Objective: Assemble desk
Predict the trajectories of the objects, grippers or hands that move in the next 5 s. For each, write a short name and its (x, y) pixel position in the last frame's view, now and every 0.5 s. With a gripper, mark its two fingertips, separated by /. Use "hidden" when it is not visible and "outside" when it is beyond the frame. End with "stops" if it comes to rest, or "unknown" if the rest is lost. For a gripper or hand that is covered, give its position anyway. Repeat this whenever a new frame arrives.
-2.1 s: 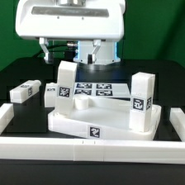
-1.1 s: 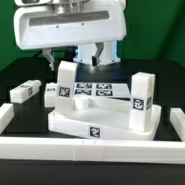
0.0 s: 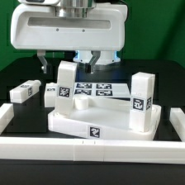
white desk leg: (66, 89) (66, 89) (66, 90) (64, 87) (66, 88) (68, 90) (71, 91) (75, 91) stops
white desk top: (105, 119) (105, 119) (105, 119) (107, 119) (111, 119) (115, 120) (117, 120) (120, 121) stops
white desk leg: (142, 103) (142, 103) (142, 103) (144, 103) (149, 103) (154, 104) (160, 104) (164, 103) stops
gripper: (50, 73)/(84, 73) (48, 74)/(83, 74) (58, 75)/(74, 75) (56, 72)/(72, 72) (57, 73)/(71, 74) (61, 73)/(72, 75) (72, 75)/(76, 77) (72, 75)/(81, 78) (67, 76)/(90, 77) (60, 79)/(92, 79) (58, 79)/(92, 78)

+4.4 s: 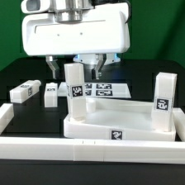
white desk leg: (75, 91) (75, 91) (76, 91) (76, 91) (77, 92) (77, 92) (78, 92) (79, 93) stops
gripper: (61, 79)/(92, 79) (58, 79)/(92, 78) (65, 79)/(85, 78) (68, 79)/(83, 79) (70, 80)/(83, 80) (71, 79)/(82, 80) (75, 79)/(78, 81) (79, 79)/(80, 81) (73, 79)/(89, 81) (67, 80)/(96, 81) (62, 80)/(97, 79)

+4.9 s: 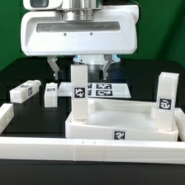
white desk leg: (79, 93) (79, 93) (80, 93) (82, 93) (84, 94) (84, 95) stops
white desk top: (122, 121) (122, 121) (123, 121) (124, 121) (125, 121) stops
white desk leg: (166, 102) (166, 102) (168, 101) (169, 100) (170, 99) (170, 99) (170, 99) (170, 99) (170, 99) (171, 99) (171, 98)
gripper: (62, 80)/(97, 79) (68, 80)/(90, 80) (71, 80)/(87, 80) (73, 80)/(85, 81) (76, 80)/(84, 83) (75, 80)/(88, 83) (70, 81)/(100, 83) (68, 82)/(103, 81) (70, 83)/(102, 80) (78, 82)/(93, 81) (77, 82)/(92, 81)

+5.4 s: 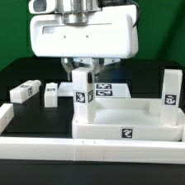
gripper: (76, 81)/(90, 82) (80, 81)/(89, 83) (76, 80)/(94, 84) (71, 82)/(104, 83) (71, 83)/(106, 81) (69, 84)/(102, 80) (78, 82)/(92, 81) (78, 82)/(93, 82) (80, 81)/(92, 83) (81, 81)/(94, 84) (72, 82)/(104, 84)

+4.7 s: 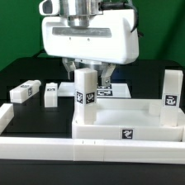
white desk leg: (85, 97) (85, 97) (85, 97) (85, 97) (86, 97) (84, 97) (82, 97) (78, 97) (75, 97) stops
white desk top: (126, 120) (126, 120) (126, 120) (126, 120) (126, 120) (125, 121) (124, 121) (121, 121) (119, 122) stops
white desk leg: (171, 98) (171, 98) (171, 98) (171, 98) (171, 98) (170, 99) (169, 101) (166, 103) (163, 104) stops
gripper: (77, 80)/(99, 85) (71, 83)/(105, 83) (70, 86)/(104, 82) (71, 86)/(100, 82) (79, 85)/(92, 83) (77, 84)/(93, 84) (74, 83)/(88, 85) (67, 82)/(84, 85) (68, 71)/(97, 75) (94, 69)/(120, 74) (96, 70)/(120, 75)

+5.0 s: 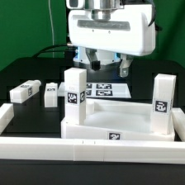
white desk leg: (75, 97) (75, 97) (75, 97) (75, 97) (75, 97) (75, 97) (77, 98) (79, 99) (80, 100) (84, 102) (98, 104)
white desk top: (119, 122) (119, 122) (119, 122) (119, 122) (119, 122) (119, 122) (121, 122) (122, 123) (123, 123) (117, 121) (114, 118)
white desk leg: (163, 104) (163, 104) (163, 104) (163, 104) (163, 104) (163, 104) (166, 104) (168, 104) (170, 103) (163, 98) (161, 92)
gripper: (96, 70)/(120, 75) (102, 71)/(122, 77) (110, 78)/(118, 87) (118, 81)/(117, 90) (120, 92)/(119, 104) (118, 99)/(117, 112) (118, 104)/(118, 107) (118, 105)/(118, 106) (114, 104)/(114, 105) (103, 104)/(103, 105) (94, 104)/(95, 104)

